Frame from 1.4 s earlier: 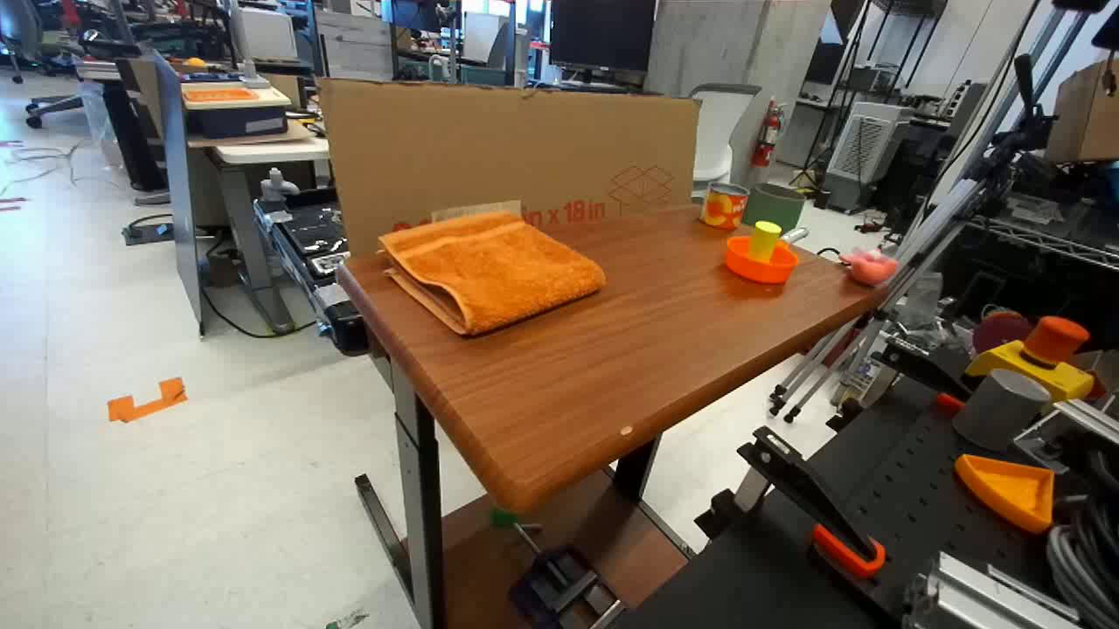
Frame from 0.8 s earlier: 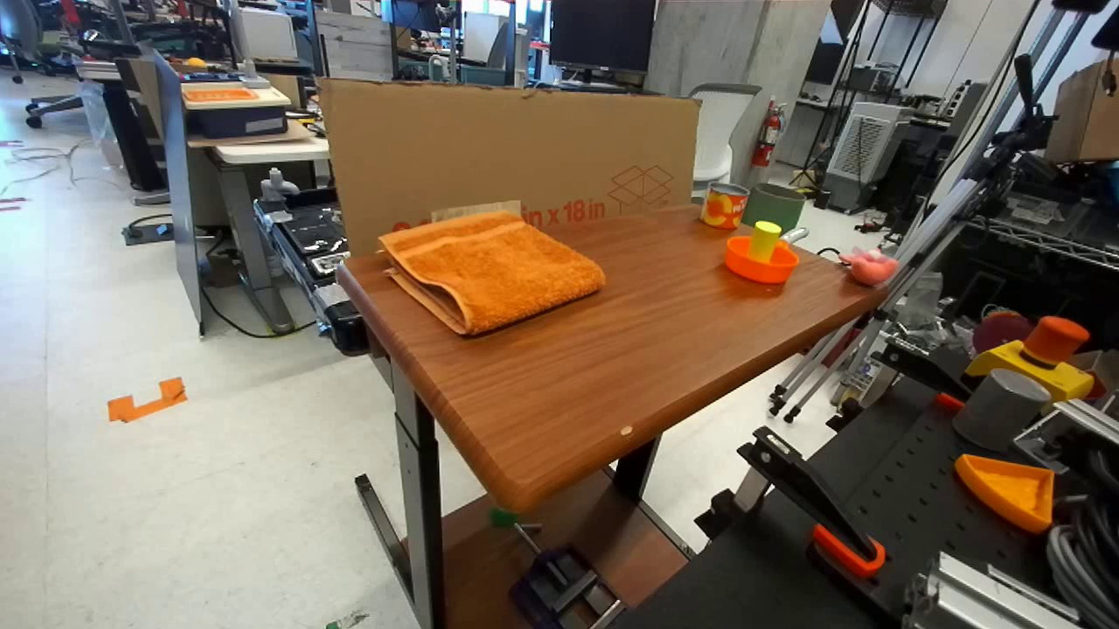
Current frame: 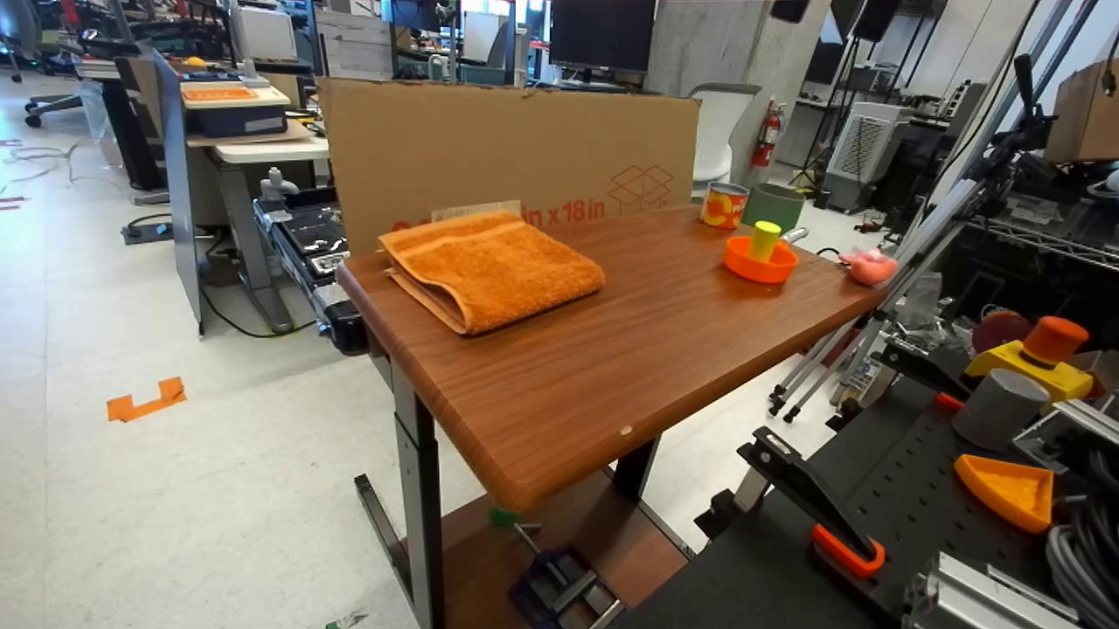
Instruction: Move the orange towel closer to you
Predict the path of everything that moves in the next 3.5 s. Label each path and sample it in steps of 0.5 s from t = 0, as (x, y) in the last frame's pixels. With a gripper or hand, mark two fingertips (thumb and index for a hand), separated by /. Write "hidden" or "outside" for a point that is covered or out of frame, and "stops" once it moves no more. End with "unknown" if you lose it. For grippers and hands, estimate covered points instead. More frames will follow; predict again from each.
orange towel: (491, 269) (491, 269) (491, 269) (499, 273) (512, 297) (568, 346) (612, 377) (564, 363)
human hand: outside (1075, 180)/(1057, 177) (1018, 239)/(993, 234) outside outside outside outside outside
gripper: (868, 37)/(793, 21) (693, 92)/(611, 102) (553, 162)/(467, 173) (513, 229)/(438, 245) (533, 281)/(458, 307) (580, 315)/(502, 353) (622, 332)/(551, 384) (574, 319)/(498, 365)

